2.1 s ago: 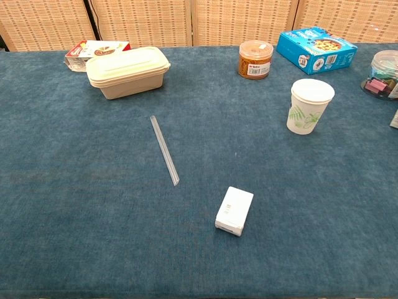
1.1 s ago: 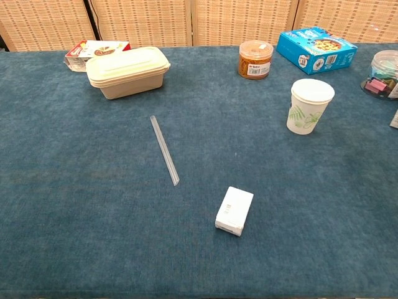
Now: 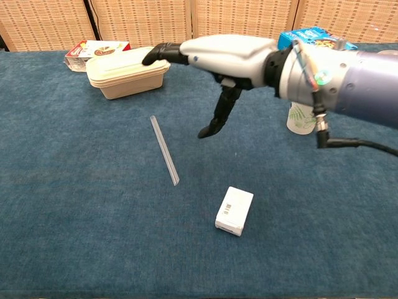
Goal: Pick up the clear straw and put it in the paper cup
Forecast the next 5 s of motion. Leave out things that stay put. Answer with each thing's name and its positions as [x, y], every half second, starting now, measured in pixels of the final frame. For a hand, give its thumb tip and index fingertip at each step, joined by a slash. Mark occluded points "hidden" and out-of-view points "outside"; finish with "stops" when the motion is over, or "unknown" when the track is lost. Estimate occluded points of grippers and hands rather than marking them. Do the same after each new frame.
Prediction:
clear straw: [165, 150] [165, 150] [165, 150] [165, 150] [166, 148] [191, 134] [203, 128] [205, 128] [210, 124] [222, 113] [221, 114]
robot hand: [200, 136]/[144, 63] [166, 160]/[107, 94] [155, 164]/[99, 102] [149, 176]/[95, 115] [166, 171]/[110, 117] [199, 142]/[139, 98] [198, 135]/[148, 82] [204, 144]/[162, 89] [229, 141]/[183, 91] [238, 131]/[196, 83] [237, 111]/[226, 81]

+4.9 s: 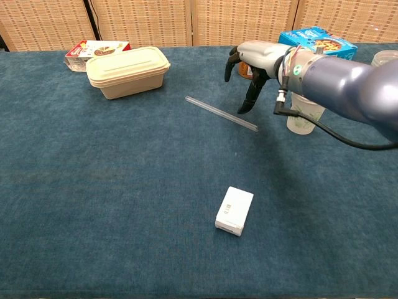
clear straw: [221, 114] [221, 114] [221, 114] [221, 114] [223, 114] [221, 107] [214, 91] [206, 47] [239, 11] [267, 23] [294, 32]
robot hand: [239, 112]/[226, 80] [222, 104]/[221, 84] [210, 106]/[212, 88] [209, 111]/[212, 95] [213, 114]/[215, 99] [218, 111]/[218, 102] [212, 96]/[211, 87] [205, 48]/[201, 42] [233, 2]/[230, 1] [262, 10]/[258, 7] [292, 26]/[287, 22]

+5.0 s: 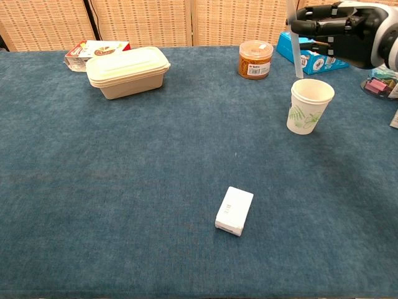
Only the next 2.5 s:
clear straw: [294, 32] [313, 43] [310, 49] [303, 62] [294, 80] [294, 80]
robot hand: [292, 26]/[287, 22] [312, 36]/[307, 31] [310, 56]/[305, 49] [305, 62]/[300, 54] [312, 59]/[302, 38] [345, 68]/[334, 6]

